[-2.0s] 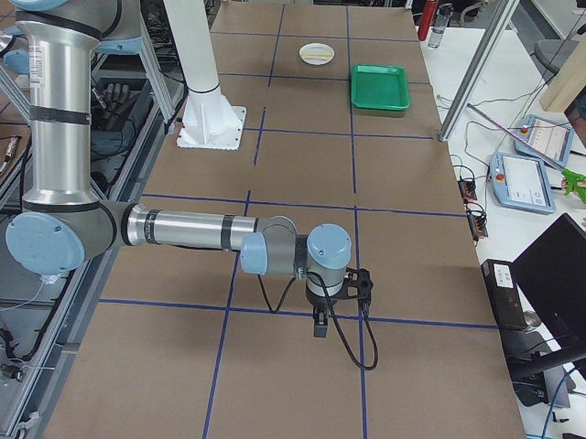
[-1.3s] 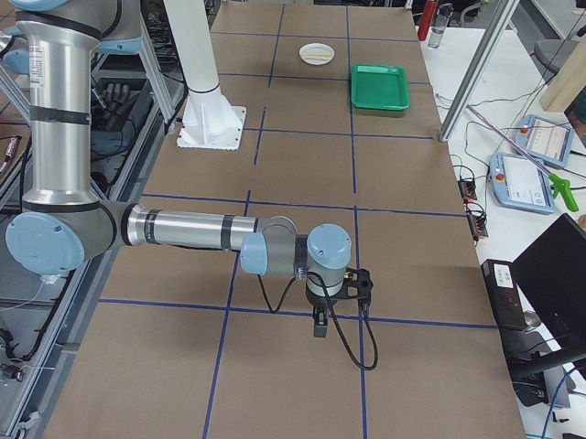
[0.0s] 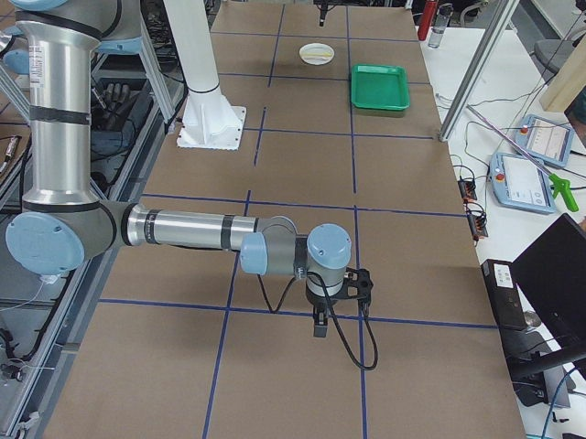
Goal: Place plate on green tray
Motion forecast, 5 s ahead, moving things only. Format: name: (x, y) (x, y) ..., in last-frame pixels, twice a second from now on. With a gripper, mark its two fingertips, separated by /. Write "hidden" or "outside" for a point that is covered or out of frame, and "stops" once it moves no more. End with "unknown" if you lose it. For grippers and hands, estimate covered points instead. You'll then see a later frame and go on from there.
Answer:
white plate with yellow utensil: (317, 54) (317, 54) (317, 54) (317, 54) (317, 54) (317, 54) (317, 54) (317, 54) (317, 55) (321, 54) (335, 50)
robot's left gripper: (321, 22)/(319, 29) (317, 32)/(317, 38) (313, 37)/(313, 44) (312, 41)/(312, 47) (314, 43)/(315, 49) (315, 45)/(315, 51) (314, 49)/(314, 52) (314, 50)/(314, 51) (314, 49)/(314, 50) (315, 49)/(315, 49) (319, 44)/(319, 44)

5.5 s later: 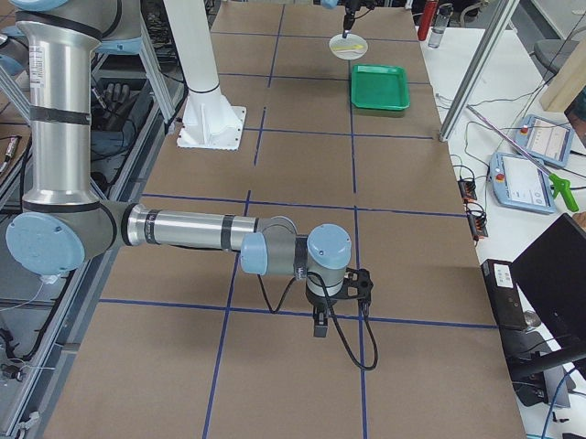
white plate with yellow utensil: (348, 47) (366, 53) (376, 59) (381, 65) (384, 71) (384, 77) (377, 81) (375, 83) stops
robot's left gripper: (342, 41)/(342, 41) (360, 46)/(360, 46) (366, 57)/(366, 57) (371, 61)/(372, 61) (375, 63)/(376, 63) (374, 69)/(374, 70) (367, 76)/(367, 76) (362, 73)/(365, 75) (362, 55)/(366, 58) (351, 40)/(353, 42) (338, 28)/(337, 31)

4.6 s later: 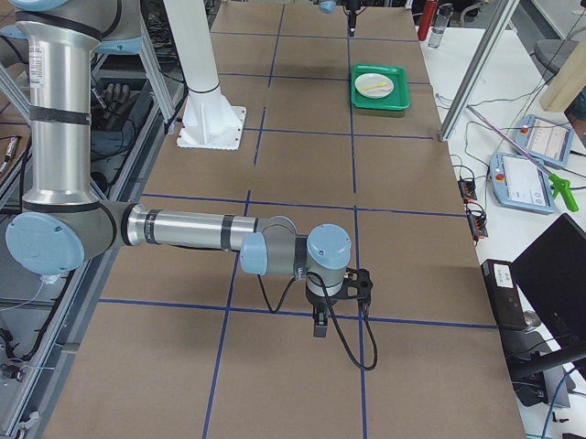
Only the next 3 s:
reacher stick with green handle: (531, 161) (531, 161) (531, 161) (531, 161) (533, 159) (538, 156) (541, 154)
robot's left gripper: (348, 37)/(348, 39) (338, 25)/(337, 28) (341, 1)/(340, 7) outside/(338, 1) stops

